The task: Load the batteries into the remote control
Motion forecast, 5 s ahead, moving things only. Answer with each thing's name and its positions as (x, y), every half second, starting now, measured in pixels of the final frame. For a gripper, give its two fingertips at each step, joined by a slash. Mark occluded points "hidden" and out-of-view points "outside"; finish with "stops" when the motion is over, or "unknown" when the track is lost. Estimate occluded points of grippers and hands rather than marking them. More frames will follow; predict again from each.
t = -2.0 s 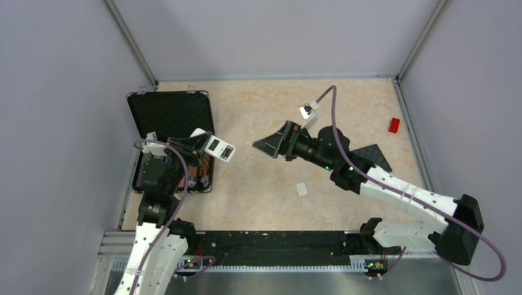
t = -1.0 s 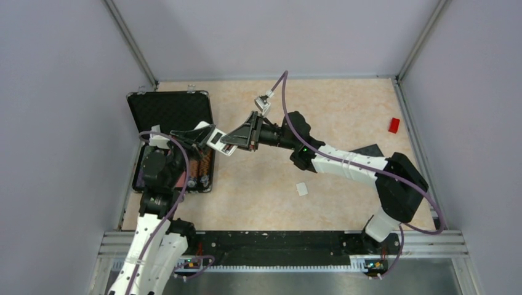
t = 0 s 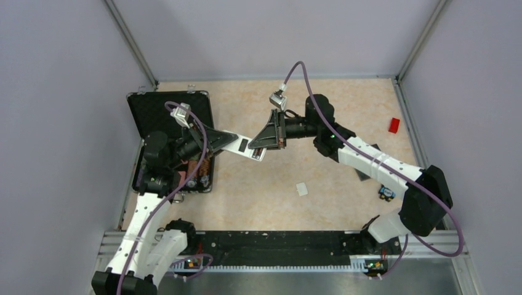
white remote control with red face: (243, 146) (245, 149) (243, 150) (241, 151) (240, 152) (238, 153) (236, 154) (234, 155) (233, 156) stops
left gripper: (238, 137)/(223, 150) (240, 140)/(223, 152) (239, 141)/(223, 153) (237, 143)/(222, 155) (236, 144)/(221, 156) (235, 145)/(220, 157) (234, 147)/(219, 158) (233, 148)/(218, 159) (232, 149)/(218, 160) stops
right gripper: (248, 145)/(253, 148) (250, 149)/(254, 152) (251, 151)/(257, 154) (253, 153)/(260, 156) (255, 155)/(263, 158) (257, 157)/(266, 160) (259, 159)/(269, 163) (261, 160)/(272, 165) (263, 162)/(274, 167) (265, 164)/(277, 169) (267, 166)/(280, 171)

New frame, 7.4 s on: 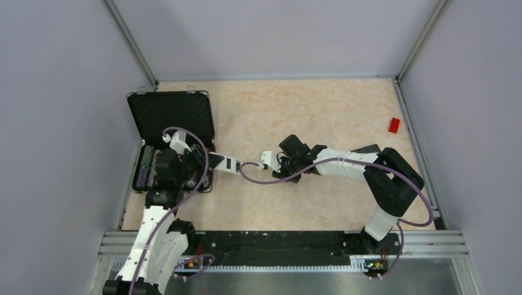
white remote control with red face: (221, 162) (219, 160) (218, 159) (216, 158) (216, 157) (215, 155) (213, 154) (213, 153) (214, 153) (214, 152) (223, 155)
left gripper: (223, 158)/(212, 167) (221, 156)/(211, 166) (219, 153)/(209, 165) (218, 152)/(209, 165) (218, 151)/(208, 163) (217, 149)/(207, 161) (215, 148)/(205, 160) (214, 147)/(205, 160) (214, 147)/(205, 160) (214, 147)/(205, 159) (224, 149)/(211, 160)
right gripper: (276, 175)/(294, 182) (279, 169)/(294, 173) (283, 163)/(295, 164) (287, 173)/(297, 166) (288, 181)/(297, 172) (287, 183)/(295, 176) (288, 185)/(296, 177) (290, 183)/(298, 176) (289, 184)/(297, 178) (289, 182)/(295, 178) (283, 182)/(290, 181)

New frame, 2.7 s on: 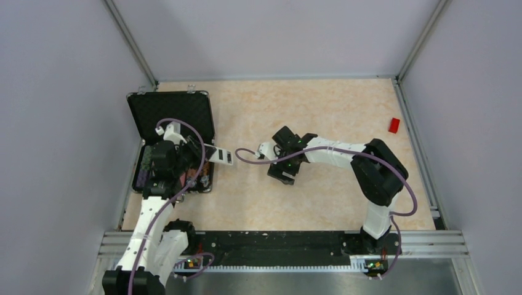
white remote control with red face: (214, 154) (213, 153) (213, 153) (214, 153) (217, 153) (226, 157) (234, 165) (236, 169) stops
left gripper: (216, 148)/(206, 161) (215, 148)/(205, 160) (214, 147)/(205, 160) (214, 147)/(205, 159) (217, 148)/(207, 159) (225, 151)/(214, 162) (229, 158)/(222, 168) (231, 162)/(223, 172) stops
right gripper: (286, 184)/(294, 177) (289, 185)/(297, 178) (290, 184)/(297, 177) (289, 183)/(296, 178) (287, 182)/(294, 179) (274, 181)/(281, 180) (245, 179)/(252, 175) stops

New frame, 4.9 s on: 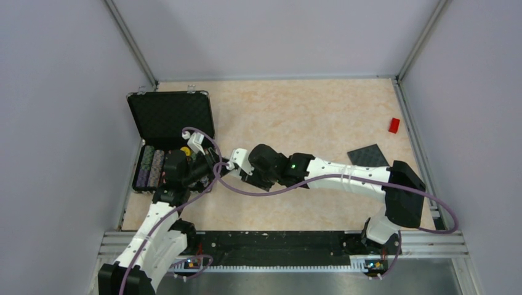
white remote control with red face: (237, 170) (237, 170) (237, 170) (237, 170) (237, 171) (237, 171) (237, 171) (237, 170) (237, 167) (237, 163) (241, 160)
left gripper: (232, 162)/(223, 173) (232, 162)/(223, 173) (232, 163)/(223, 173) (232, 163)/(223, 174) (232, 163)/(223, 174) (232, 164)/(223, 174) (232, 164)/(223, 174) (232, 162)/(223, 173) (232, 160)/(223, 171) (233, 157)/(223, 167) (237, 152)/(225, 163)
right gripper: (245, 179)/(251, 175) (244, 179)/(250, 175) (243, 180)/(250, 176) (243, 180)/(250, 176) (243, 181)/(249, 176) (242, 181)/(249, 177) (242, 182)/(249, 178) (242, 180)/(248, 176) (240, 177)/(247, 173) (237, 172)/(246, 169) (250, 173)/(259, 164)

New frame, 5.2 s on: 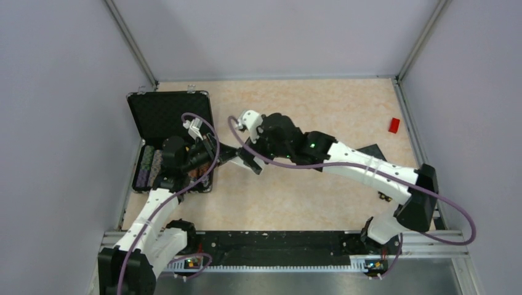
white remote control with red face: (244, 159) (245, 152) (244, 145) (243, 142) (243, 140) (239, 133) (242, 136) (248, 144) (248, 155) (248, 162) (247, 160)
small white battery cover: (258, 165) (259, 156) (258, 150) (258, 144) (257, 143) (254, 135) (256, 141) (260, 152) (257, 166) (257, 173) (256, 171)
left gripper: (239, 151)/(226, 161) (243, 144)/(226, 155) (240, 139)/(224, 151) (237, 135)/(223, 149) (237, 134)/(222, 148) (233, 126)/(219, 141) (237, 128)/(222, 142) (245, 135)/(228, 147) (247, 145)/(230, 152) (248, 152)/(231, 156) (249, 151)/(232, 155)
right gripper: (258, 174)/(267, 162) (263, 142)/(278, 156) (256, 141)/(272, 152) (253, 145)/(263, 149) (253, 144)/(261, 147) (250, 137)/(258, 140) (253, 140)/(261, 142) (259, 149)/(267, 150) (259, 166)/(266, 161) (257, 172)/(264, 166) (256, 170)/(262, 165)

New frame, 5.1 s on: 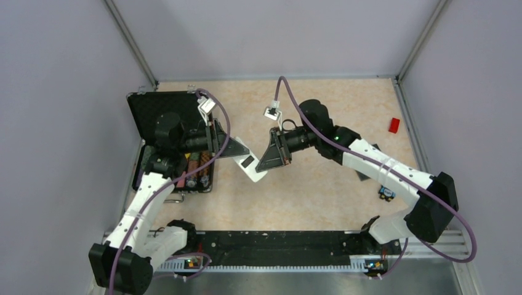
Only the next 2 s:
white remote control with red face: (247, 160) (259, 149) hidden (323, 159) (323, 159)
small white battery cover: (256, 171) (265, 162) hidden hidden hidden
left gripper: (250, 151)/(232, 155) (242, 139)/(233, 144) (225, 139)/(217, 147) (224, 146)/(215, 154) (215, 156)/(205, 168)
right gripper: (255, 170)/(262, 165) (279, 165)/(287, 160) (317, 173)/(329, 169) (310, 174)/(329, 168) (330, 168)/(348, 168)

